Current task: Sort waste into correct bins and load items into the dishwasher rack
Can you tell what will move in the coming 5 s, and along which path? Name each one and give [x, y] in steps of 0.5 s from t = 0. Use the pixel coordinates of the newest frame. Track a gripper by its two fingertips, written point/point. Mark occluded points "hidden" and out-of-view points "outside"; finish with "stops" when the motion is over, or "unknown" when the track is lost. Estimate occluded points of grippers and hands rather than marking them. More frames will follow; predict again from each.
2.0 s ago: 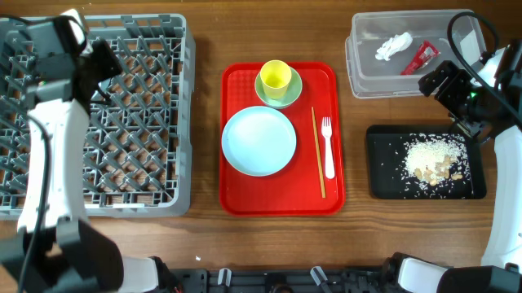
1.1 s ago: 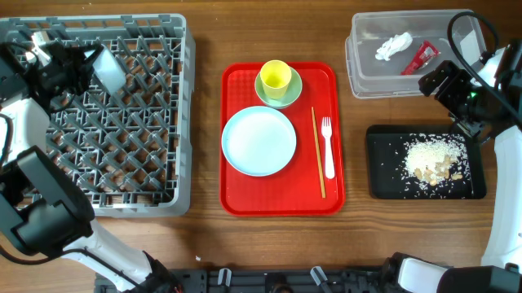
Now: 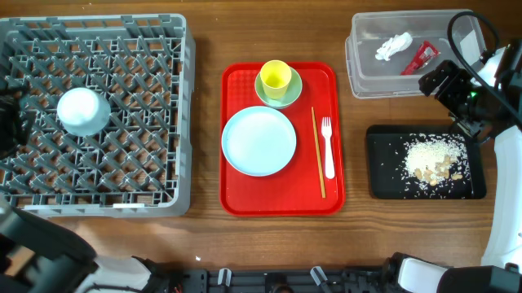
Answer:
light blue plate: [259, 141] [259, 141] [259, 141] [259, 141] [259, 141] [262, 144] [266, 148] [271, 152] stops
robot's left gripper: [33, 112]/[31, 91] [100, 96]/[114, 84] [224, 113]/[257, 109] [284, 153]/[311, 156] [284, 162]/[305, 166] [288, 161]/[298, 163] [300, 162]/[300, 162] [288, 119]/[288, 119] [285, 155]/[325, 148] [249, 163]/[290, 154] [281, 160]/[314, 160]

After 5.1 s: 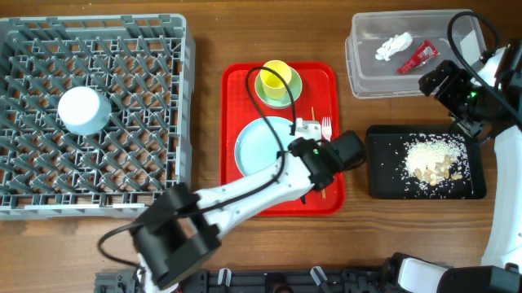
light blue plate: [272, 151] [271, 151] [270, 151] [265, 148] [262, 148] [259, 147] [259, 147] [259, 147] [258, 148] [257, 149] [243, 113]
robot's left gripper: [284, 163]/[312, 164] [298, 158]/[317, 164] [296, 157]/[304, 160] [299, 154]/[299, 154] [297, 153]/[297, 153] [292, 148]/[304, 156] [214, 97]/[259, 91] [41, 161]/[68, 113] [47, 185]/[64, 134] stops
robot's right gripper: [421, 80]/[453, 109] [422, 80]/[453, 109] [421, 80]/[453, 109] [421, 80]/[453, 109] [422, 80]/[453, 109] [421, 80]/[453, 109] [429, 64]/[455, 97] [306, 117]/[340, 135] [285, 159]/[301, 163] [289, 160]/[289, 160] [283, 125]/[283, 125]

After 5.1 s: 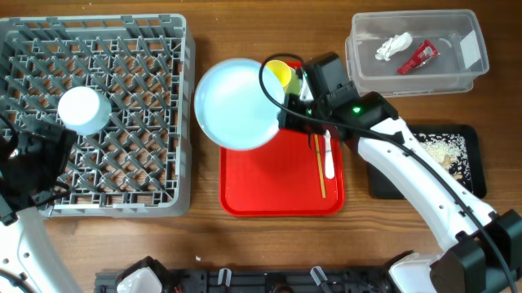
light blue plate: [240, 104] [203, 42] [145, 50] [139, 81] [133, 112] [130, 125] [130, 125] [130, 125] [130, 125] [130, 125] [125, 127]
robot's left gripper: [48, 186]/[65, 136] [57, 182]/[73, 132] [61, 181]/[76, 132] [61, 182]/[77, 133] [63, 184]/[78, 134] [93, 152]/[122, 115] [145, 119]/[189, 109] [146, 115]/[181, 112] [145, 103]/[184, 95] [141, 113]/[175, 103] [137, 120]/[167, 107]
robot's right gripper: [278, 115]/[279, 115] [241, 64]/[241, 64] [186, 73]/[187, 73] [173, 110]/[173, 110] [160, 124]/[173, 127] [217, 45]/[247, 59] [329, 45]/[359, 70] [371, 39]/[401, 67] stops

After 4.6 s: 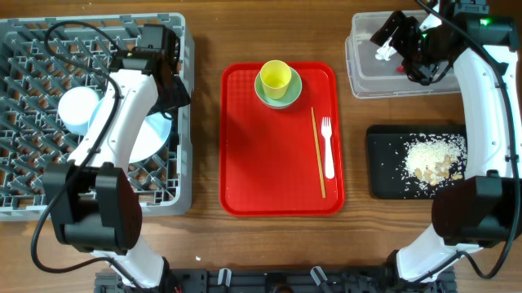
light blue plate: [130, 125] [124, 127] [119, 129] [116, 130] [115, 130] [115, 130] [115, 130] [113, 124] [101, 105] [88, 86] [88, 78]
robot's left gripper: [140, 113]/[173, 101] [137, 120]/[166, 108] [151, 111]/[151, 111] [151, 86]/[151, 86] [107, 121]/[139, 95] [52, 152]/[67, 115] [75, 147]/[89, 119] [87, 146]/[98, 125] [96, 138]/[96, 138] [62, 115]/[62, 115] [58, 64]/[58, 64]

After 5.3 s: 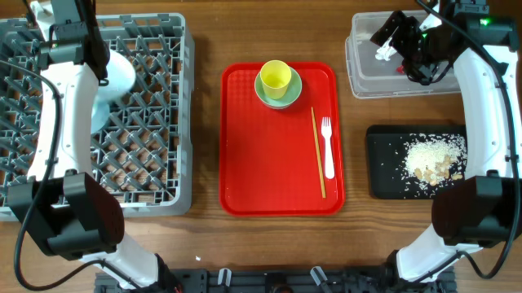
light blue plate: [92, 77] [83, 92] [83, 93] [86, 94] [92, 97] [95, 100] [95, 96] [95, 95] [108, 98] stops
robot's left gripper: [51, 59]/[51, 59] [79, 53]/[82, 53] [104, 93]/[104, 93] [122, 90]/[122, 90] [130, 99]/[130, 99] [129, 107]/[129, 107] [103, 61]/[103, 61] [20, 97]/[20, 97] [62, 85]/[62, 85] [45, 72]/[52, 62] [147, 110]/[181, 89]

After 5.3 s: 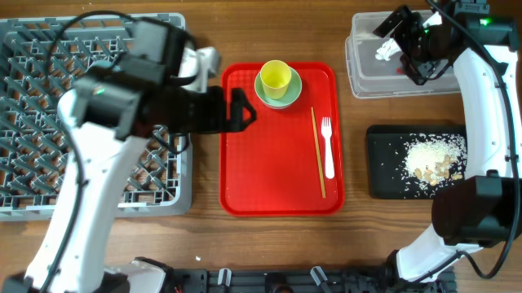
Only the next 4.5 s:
robot's left gripper: [210, 120]/[254, 117] [245, 76]/[286, 75] [263, 53]/[287, 59] [282, 75]/[299, 81] [285, 84]/[293, 87] [291, 76]/[291, 76] [180, 26]/[180, 26] [261, 74]/[283, 72] [262, 84]/[278, 81] [273, 84]/[285, 81]
robot's right gripper: [376, 32]/[400, 66] [347, 34]/[375, 65] [406, 36]/[434, 68] [411, 36]/[440, 69] stops

